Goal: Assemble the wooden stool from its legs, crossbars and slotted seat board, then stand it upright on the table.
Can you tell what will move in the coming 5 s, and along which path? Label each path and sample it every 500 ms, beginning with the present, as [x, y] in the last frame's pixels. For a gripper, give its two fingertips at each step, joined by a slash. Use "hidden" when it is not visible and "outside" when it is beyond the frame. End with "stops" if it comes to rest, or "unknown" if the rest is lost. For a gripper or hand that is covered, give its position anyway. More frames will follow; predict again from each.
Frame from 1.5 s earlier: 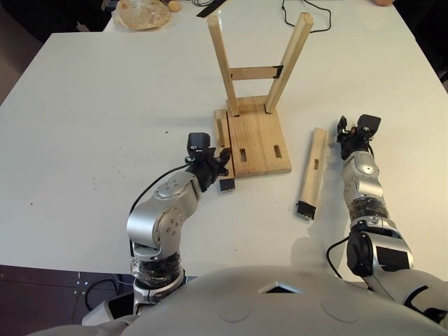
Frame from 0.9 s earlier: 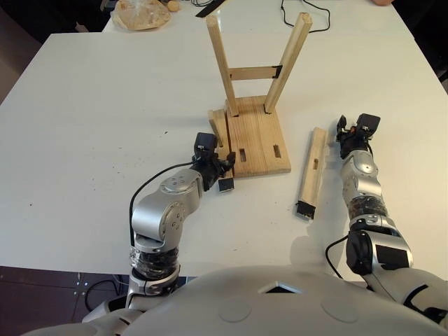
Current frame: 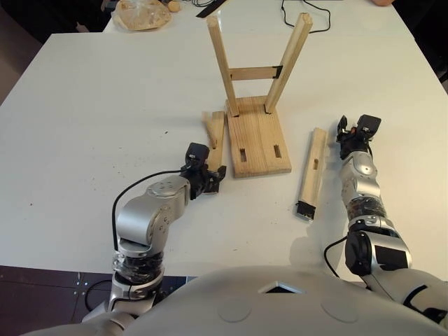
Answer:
wooden leg with crossbar: [214, 146] [211, 146] [208, 146] [208, 124] [212, 68] [228, 62] [248, 82] [257, 90] [264, 84] [291, 93] [291, 116]
left gripper: [206, 163]/[224, 167] [202, 161]/[219, 164] [198, 158]/[214, 161] [199, 138]/[215, 147] [209, 91]/[225, 115] [226, 89]/[240, 118] [236, 110]/[249, 136] [237, 117]/[251, 140] [235, 122]/[246, 147] [198, 108]/[213, 115] [167, 95]/[181, 92]
right gripper: [344, 116]/[362, 118] [344, 116]/[362, 119] [345, 116]/[363, 119] [328, 90]/[344, 93] [286, 26]/[294, 26] [270, 46]/[255, 23] [256, 87]/[239, 55] [249, 96]/[240, 69] [254, 88]/[250, 65] [280, 99]/[279, 77] [282, 124]/[280, 104]

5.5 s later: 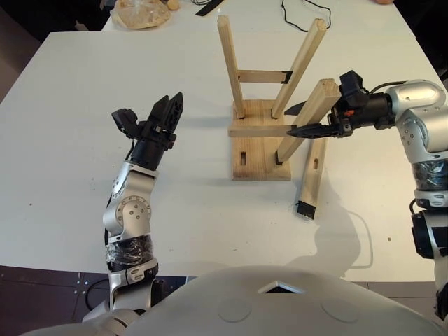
wooden seat board with two fitted legs: [263, 116] [255, 107] [251, 104] stops
wooden leg with crossbar: [295, 123] [284, 120] [279, 119] stops
slotted wooden leg: [313, 173] [311, 173] [312, 173] [321, 169] [331, 162] [333, 158] [334, 159] [335, 158] [332, 157] [337, 152] [327, 77]
left gripper: [167, 95]/[181, 92] [175, 96]/[188, 93] [165, 105]/[179, 102] [165, 111]/[178, 107] [169, 114]/[182, 109] [171, 115]/[185, 111] [174, 117]/[187, 112] [175, 117]/[188, 112] [176, 123]/[188, 119] [176, 124]/[189, 119] [127, 55]/[150, 53]
right gripper: [286, 133]/[283, 113] [277, 128]/[276, 109] [285, 153]/[287, 131] [298, 179]/[302, 156] [315, 162]/[325, 143] [330, 154]/[339, 135] [312, 165]/[316, 144] [300, 153]/[305, 133] [325, 164]/[334, 148] [342, 165]/[351, 150] [325, 92]/[340, 75]

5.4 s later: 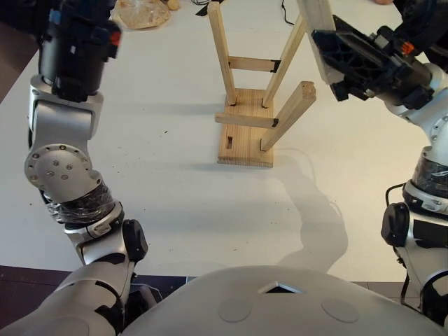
wooden seat board with two fitted legs: [250, 103] [249, 103] [249, 103] [249, 103] [249, 103] [249, 103] [249, 103] [252, 103] [259, 106] stops
wooden leg with crossbar: [277, 118] [277, 118] [277, 118] [277, 118] [277, 118] [277, 118] [277, 118] [284, 116] [313, 111] stops
slotted wooden leg: [318, 18] [280, 24] [238, 63] [232, 55] [226, 47] [221, 39] [119, 29] [180, 112] [209, 127] [215, 116] [226, 117]
left gripper: [87, 0]/[119, 0] [221, 0]/[255, 0] [262, 0]/[275, 27] [245, 0]/[262, 18] [227, 0]/[249, 9] [210, 0]/[237, 0] [109, 0]/[129, 3] [186, 93]/[196, 104] [218, 109]/[226, 123] [226, 97]/[235, 113] [238, 99]/[245, 116]
right gripper: [311, 33]/[330, 15] [305, 82]/[315, 46] [288, 120]/[293, 87] [287, 105]/[289, 73] [285, 89]/[286, 59] [284, 74]/[282, 45] [311, 0]/[333, 0] [303, 22]/[325, 7] [335, 19]/[359, 9] [355, 31]/[378, 25] [352, 24]/[375, 18]

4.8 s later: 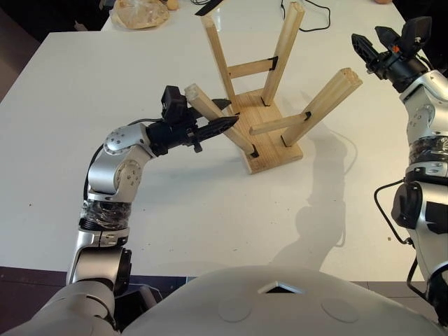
wooden seat board with two fitted legs: [259, 106] [260, 102] [261, 102] [258, 100] [258, 99] [253, 100] [254, 100] [249, 101] [236, 105] [231, 104] [231, 104]
wooden leg with crossbar: [312, 111] [310, 108] [311, 108] [310, 105] [309, 104] [305, 103] [306, 106] [298, 108] [274, 116] [259, 118] [258, 118]
slotted wooden leg: [221, 120] [233, 113] [240, 115] [244, 117] [245, 117] [242, 118] [244, 118] [234, 118] [207, 121] [190, 114] [189, 113]
left gripper: [232, 102]/[239, 118] [247, 96]/[254, 113] [253, 99]/[261, 117] [256, 101]/[266, 119] [257, 102]/[267, 119] [254, 103]/[263, 120] [255, 104]/[264, 123] [246, 104]/[253, 123] [220, 110]/[228, 136] [169, 116]/[189, 121] [154, 98]/[160, 97]
right gripper: [352, 34]/[375, 27] [351, 9]/[376, 3] [290, 60]/[305, 40] [267, 91]/[272, 84] [261, 106]/[264, 104] [262, 116]/[265, 112] outside [316, 85]/[319, 83] [291, 96]/[294, 93] [335, 87]/[339, 85] [305, 90]/[309, 88]

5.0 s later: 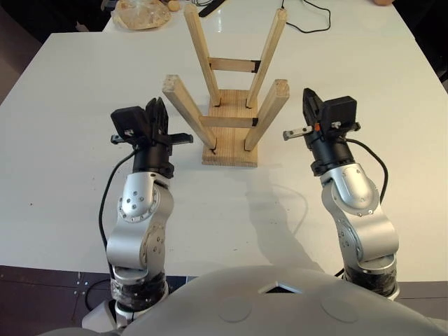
wooden seat board with two fitted legs: [231, 104] [240, 103] [243, 103] [243, 103] [243, 104] [243, 104] [242, 103] [242, 103] [245, 112] [251, 121] [261, 131]
wooden leg with crossbar: [258, 118] [273, 113] [276, 116] [275, 116] [274, 116] [274, 117] [274, 117] [274, 116] [243, 129] [221, 138] [212, 142]
slotted wooden leg: [189, 113] [205, 113] [207, 116] [206, 114] [206, 114] [206, 115] [205, 115] [204, 116] [189, 107] [183, 101] [193, 96]
left gripper: [154, 98]/[160, 97] [188, 102]/[194, 102] [190, 102]/[195, 102] [158, 113]/[164, 111] [176, 81]/[181, 81] [206, 40]/[211, 41] [196, 51]/[201, 52] [159, 97]/[163, 97] [186, 139]/[189, 141] [200, 164]/[202, 166] [192, 162]/[194, 164]
right gripper: [305, 90]/[309, 88] [293, 97]/[298, 96] [295, 91]/[300, 90] [330, 88]/[335, 87] [312, 68]/[317, 66] [281, 44]/[285, 40] [278, 60]/[281, 57] [293, 104]/[295, 101] [260, 129]/[262, 126] [241, 145]/[242, 141] outside

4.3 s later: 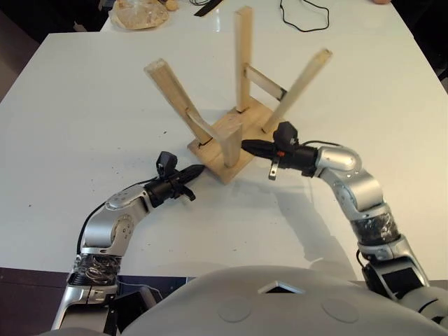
wooden seat board with two fitted legs: [246, 117] [257, 127] [267, 137] [269, 139] [269, 139] [269, 141] [267, 145] [264, 148] [261, 137] stops
wooden leg with crossbar: [225, 136] [216, 140] [207, 144] [204, 145] [205, 145] [203, 146] [198, 150] [190, 143] [194, 96] [205, 100] [206, 98]
slotted wooden leg: [179, 102] [189, 98] [200, 94] [201, 93] [201, 94] [201, 94] [200, 96] [200, 100] [206, 99] hidden hidden
left gripper: [203, 165]/[205, 167] [195, 163]/[197, 165] [188, 160]/[190, 162] [192, 170]/[194, 172] [198, 174]/[200, 176] [200, 174]/[202, 177] [197, 177]/[199, 180] [190, 178]/[191, 181] [180, 163]/[182, 166] [182, 159]/[185, 164] [186, 168]/[194, 177]
right gripper: [241, 145]/[242, 141] outside outside [328, 159]/[330, 156] [311, 162]/[313, 159] [300, 166]/[301, 163] [298, 172]/[299, 169] [298, 178]/[299, 175] [307, 165]/[308, 162] [312, 160]/[314, 155] [306, 168]/[310, 157]

